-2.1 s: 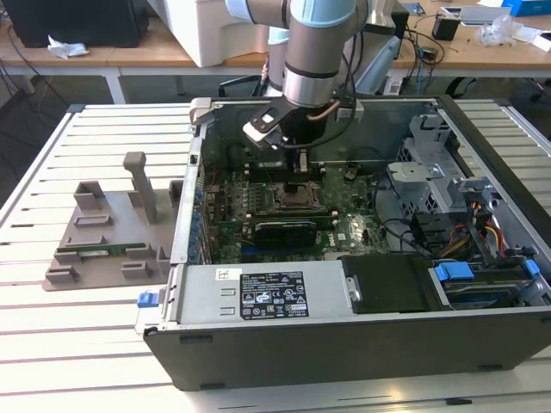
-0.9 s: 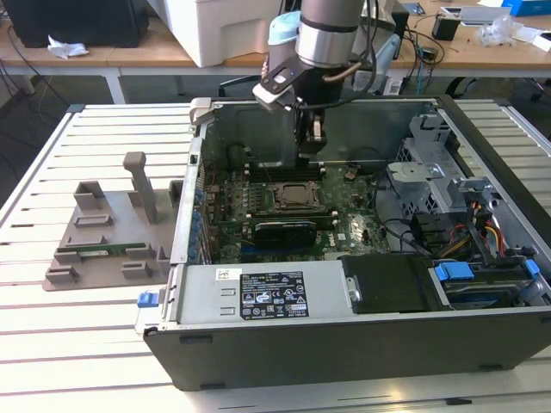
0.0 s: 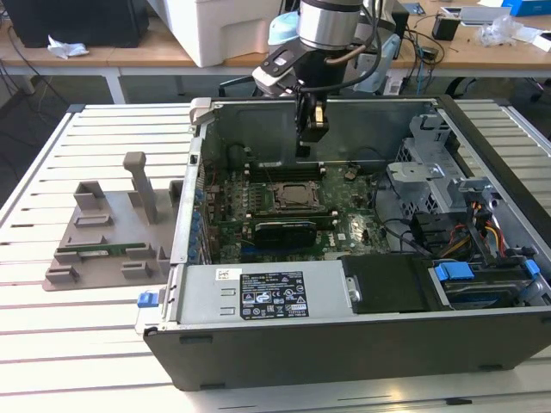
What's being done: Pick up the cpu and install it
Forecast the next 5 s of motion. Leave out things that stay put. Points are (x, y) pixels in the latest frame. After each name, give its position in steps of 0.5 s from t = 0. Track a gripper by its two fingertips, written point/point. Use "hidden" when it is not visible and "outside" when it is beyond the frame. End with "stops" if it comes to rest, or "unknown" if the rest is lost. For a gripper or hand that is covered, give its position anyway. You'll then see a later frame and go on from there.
gripper: (301, 155)/(301, 155) (301, 155)/(301, 155) (302, 156)/(302, 156) (303, 157)/(303, 157) (305, 158)/(305, 158) (307, 158)/(307, 158) (309, 159)/(309, 158) (310, 159)/(310, 159) stops

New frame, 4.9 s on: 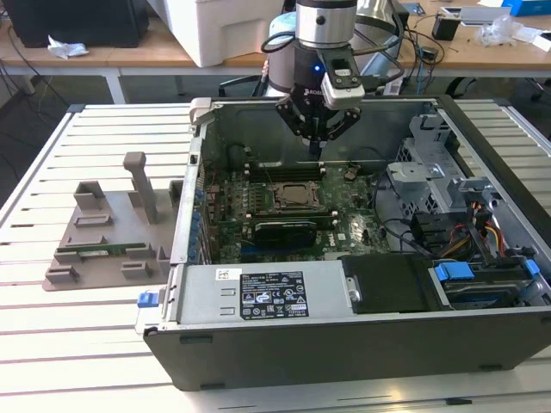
gripper: (314, 159)/(314, 159) (315, 159)/(315, 158) (316, 158)/(316, 158) (317, 158)/(317, 158) (318, 158)/(318, 158) (319, 157)/(318, 157) (319, 157)/(319, 157) (319, 155)/(319, 155) (313, 156)/(313, 156) (310, 157)/(310, 157) (301, 157)/(301, 157)

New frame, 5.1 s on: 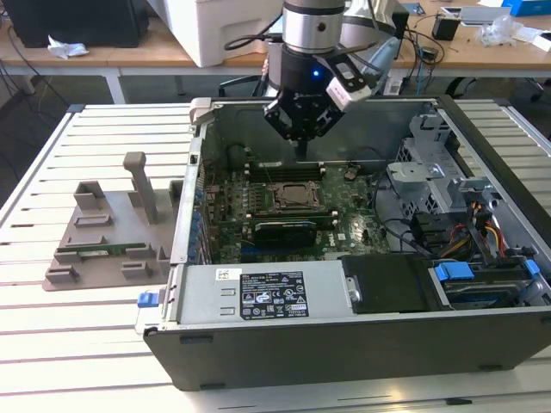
thin metal CPU socket locking lever: (268, 174) (268, 174) (268, 174) (268, 174) (271, 173) (280, 173) (290, 175) stops
gripper: (300, 158)/(299, 158) (280, 158)/(279, 158) (263, 158)/(263, 158) (253, 158)/(253, 158) (263, 159)/(263, 159) (278, 159)/(277, 159) (278, 160)/(278, 160) (279, 163)/(279, 163) (281, 170)/(281, 170) (283, 172)/(282, 172) (285, 173)/(285, 173)

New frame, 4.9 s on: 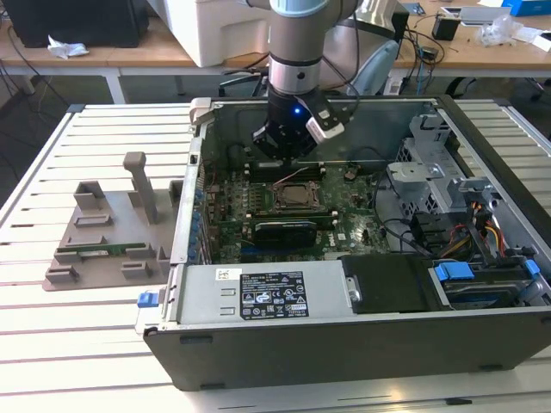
gripper: (285, 173)/(285, 173) (287, 173)/(286, 173) (294, 176)/(293, 176) (297, 177)/(296, 177) (300, 178)/(300, 178) (301, 180)/(301, 180) (302, 181)/(301, 181) (302, 179)/(302, 179) (303, 179)/(303, 179) (306, 190)/(306, 190) (307, 180)/(307, 180)

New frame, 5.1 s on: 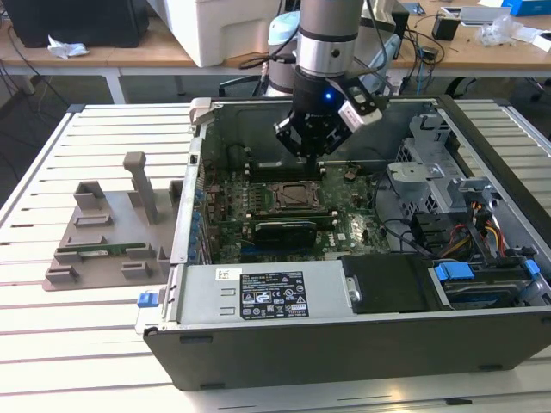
gripper: (308, 176)/(307, 176) (308, 172)/(308, 172) (308, 172)/(308, 172) (308, 174)/(308, 174) (310, 184)/(310, 184) (306, 194)/(306, 194) (296, 199)/(295, 199) (292, 203)/(292, 203) (272, 210)/(272, 210) stops

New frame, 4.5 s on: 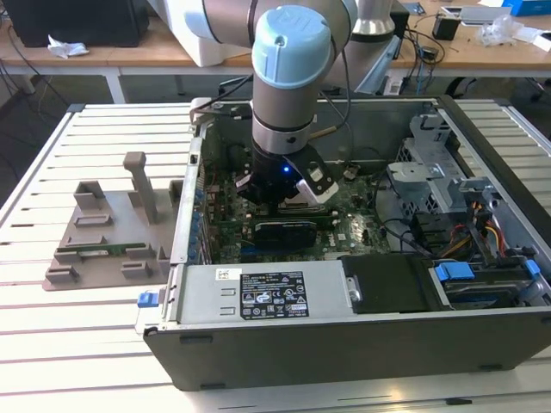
gripper: (272, 210)/(272, 210) (272, 209)/(272, 209) (272, 209)/(272, 209) (272, 210)/(271, 210) (272, 210)/(271, 210) (272, 206)/(271, 206) (281, 201)/(280, 201) (289, 201)/(288, 201) (293, 197)/(293, 197) (294, 189)/(294, 189) (294, 187)/(294, 187)

